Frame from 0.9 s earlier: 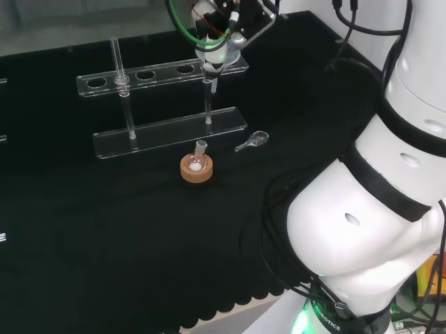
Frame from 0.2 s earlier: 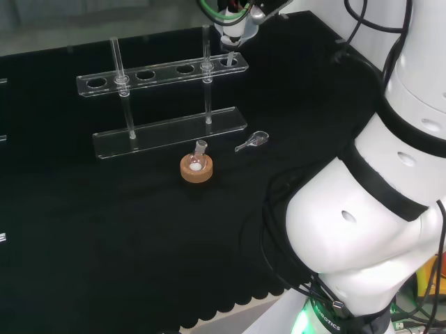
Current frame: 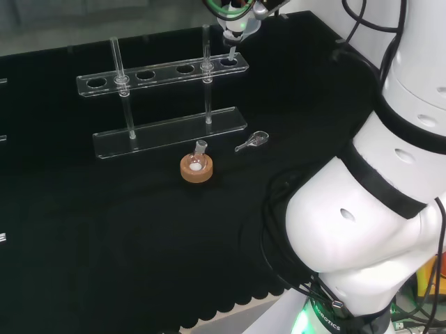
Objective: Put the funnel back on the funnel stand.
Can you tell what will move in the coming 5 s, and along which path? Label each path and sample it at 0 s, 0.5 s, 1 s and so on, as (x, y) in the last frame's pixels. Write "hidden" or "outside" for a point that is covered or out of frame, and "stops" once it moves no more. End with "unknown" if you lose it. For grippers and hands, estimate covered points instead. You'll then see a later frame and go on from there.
translucent plastic funnel: (239, 31) (246, 24) (240, 31) (237, 36) (235, 40) (234, 45) (230, 53) (229, 57) stops
robot's hand: (219, 21) (227, 15) (222, 24) (218, 31) (219, 35) (218, 42) (215, 48) (211, 40) (216, 27) (229, 11) (251, 19)

